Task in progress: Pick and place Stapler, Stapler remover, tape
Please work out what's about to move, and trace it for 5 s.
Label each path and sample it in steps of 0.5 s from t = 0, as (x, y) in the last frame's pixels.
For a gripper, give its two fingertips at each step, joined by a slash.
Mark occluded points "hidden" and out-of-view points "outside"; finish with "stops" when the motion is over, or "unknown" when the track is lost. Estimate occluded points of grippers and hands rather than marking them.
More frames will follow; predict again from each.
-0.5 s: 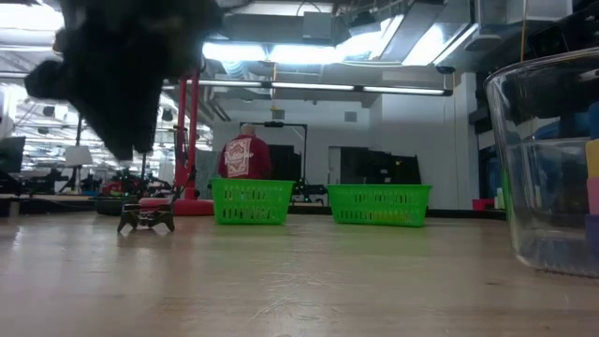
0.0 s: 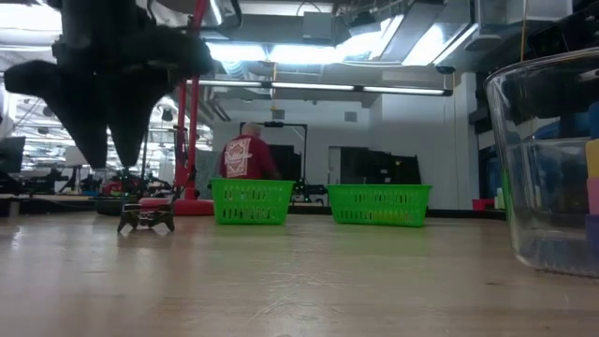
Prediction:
black staple remover: (146, 218) (147, 212) (149, 206) (195, 138) (240, 85) (242, 116) (237, 144) hidden hidden hidden hidden
robot's left gripper: (100, 167)/(127, 166) (114, 202)/(132, 201) (117, 216)/(118, 216) (157, 169)/(158, 169) (218, 96)/(218, 96) (238, 132)/(238, 132) (226, 148)/(228, 147) (225, 143)/(239, 140) (192, 121)/(212, 118) (174, 125)/(186, 120) (165, 116)/(170, 108)

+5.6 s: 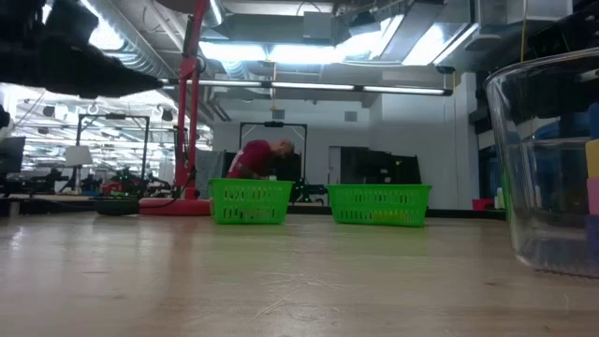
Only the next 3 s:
robot's left gripper: (164, 88)/(158, 86) (159, 71)/(143, 78) (158, 86)/(138, 90) stops

